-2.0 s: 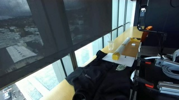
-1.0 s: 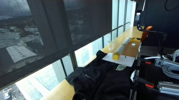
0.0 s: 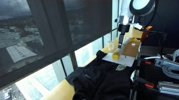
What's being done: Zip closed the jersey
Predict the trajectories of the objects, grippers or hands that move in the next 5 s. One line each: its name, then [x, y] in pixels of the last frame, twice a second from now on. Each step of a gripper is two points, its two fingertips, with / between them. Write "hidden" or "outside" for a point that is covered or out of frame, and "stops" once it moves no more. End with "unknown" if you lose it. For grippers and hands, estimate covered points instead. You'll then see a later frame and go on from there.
gripper: [120, 45]/[119, 48] [116, 52]/[114, 56] [114, 57]/[111, 61] [114, 58]/[111, 63] [117, 59]/[114, 64] [115, 60]/[112, 65] [114, 61]/[110, 65] [113, 61]/[110, 66] [114, 62]/[111, 66] [114, 63]/[111, 67] [113, 64]/[112, 66]

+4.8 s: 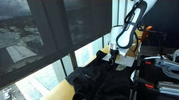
gripper: [114, 64]/[112, 66] [113, 65]/[113, 65] [113, 65]/[113, 65] [111, 67]/[111, 67] [110, 70]/[110, 71] [107, 70]/[107, 71] [103, 72]/[103, 72] [99, 77]/[99, 78] [95, 84]/[95, 85] [91, 90]/[91, 91] [88, 93]/[88, 95]

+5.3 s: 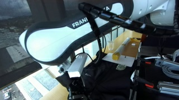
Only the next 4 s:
gripper: [87, 96]/[86, 97] [85, 97]/outside [74, 89]/outside [68, 68]/[59, 79] [70, 59]/[62, 68] [77, 55]/[70, 63] [89, 52]/[83, 60] [105, 48]/[101, 56] [120, 47]/[118, 53]

